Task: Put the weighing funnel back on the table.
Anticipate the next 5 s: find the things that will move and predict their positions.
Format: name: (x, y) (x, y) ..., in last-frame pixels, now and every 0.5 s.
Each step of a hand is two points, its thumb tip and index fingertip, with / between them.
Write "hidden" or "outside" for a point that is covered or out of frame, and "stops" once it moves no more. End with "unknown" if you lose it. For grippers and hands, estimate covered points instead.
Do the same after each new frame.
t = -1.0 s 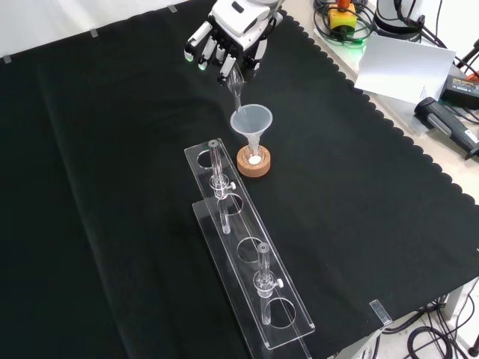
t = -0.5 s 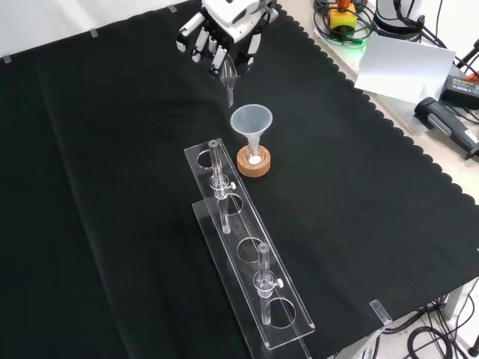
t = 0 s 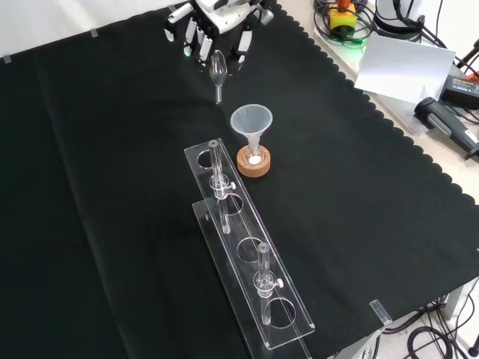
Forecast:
glass weighing funnel: (219, 73) (200, 70) (184, 69) (177, 75) (171, 77) (173, 84) (178, 96) (183, 105) (187, 112) (189, 118) (188, 119)
five-fingered robot hand: (232, 71)/(202, 68) (216, 72)/(186, 64) (199, 73)/(171, 61) (192, 80)/(165, 66) (184, 82)/(160, 69) (186, 89)/(162, 76) (190, 100)/(168, 88) (194, 109)/(173, 97) (198, 117)/(177, 105) (201, 123)/(181, 112) (200, 126)/(176, 114)

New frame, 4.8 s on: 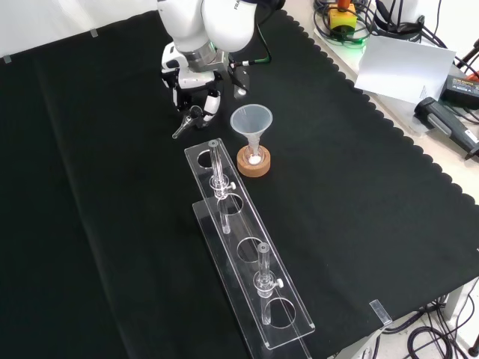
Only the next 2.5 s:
five-fingered robot hand: (201, 126)/(182, 114) (198, 126)/(167, 113) (203, 122)/(160, 109) (205, 115)/(152, 102) (210, 92)/(142, 76) (225, 78)/(149, 64)

